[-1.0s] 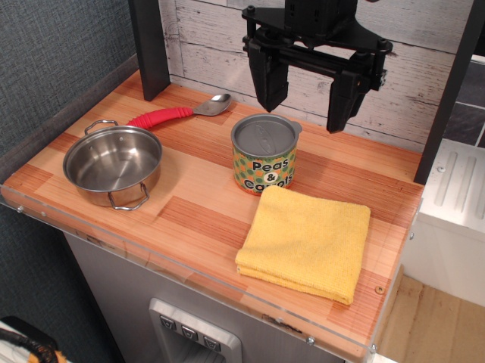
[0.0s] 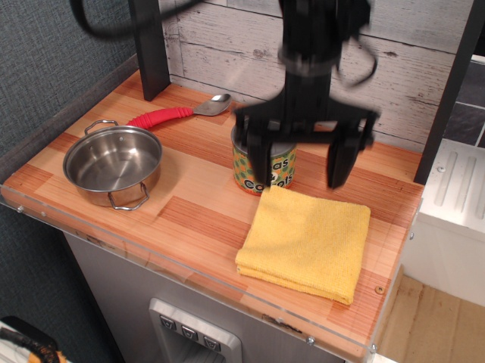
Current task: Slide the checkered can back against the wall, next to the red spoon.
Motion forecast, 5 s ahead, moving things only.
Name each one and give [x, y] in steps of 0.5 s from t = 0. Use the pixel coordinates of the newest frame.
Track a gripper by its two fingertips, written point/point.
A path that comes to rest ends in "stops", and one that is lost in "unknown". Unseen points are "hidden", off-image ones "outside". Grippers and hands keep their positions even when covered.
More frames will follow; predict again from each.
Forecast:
peas and carrots can: [264, 155] [264, 155] [264, 152] [259, 140] [251, 126] [248, 119] [248, 116] stops
black robot gripper: [264, 186]/[333, 188] [259, 199]/[321, 199] [251, 188]/[308, 186] [240, 168]/[294, 166] [230, 152]/[281, 148] [224, 139]/[275, 140] [218, 126]/[272, 131] [213, 112]/[269, 123] [154, 83]/[215, 102] [88, 92]/[151, 108] [48, 97]/[112, 112]

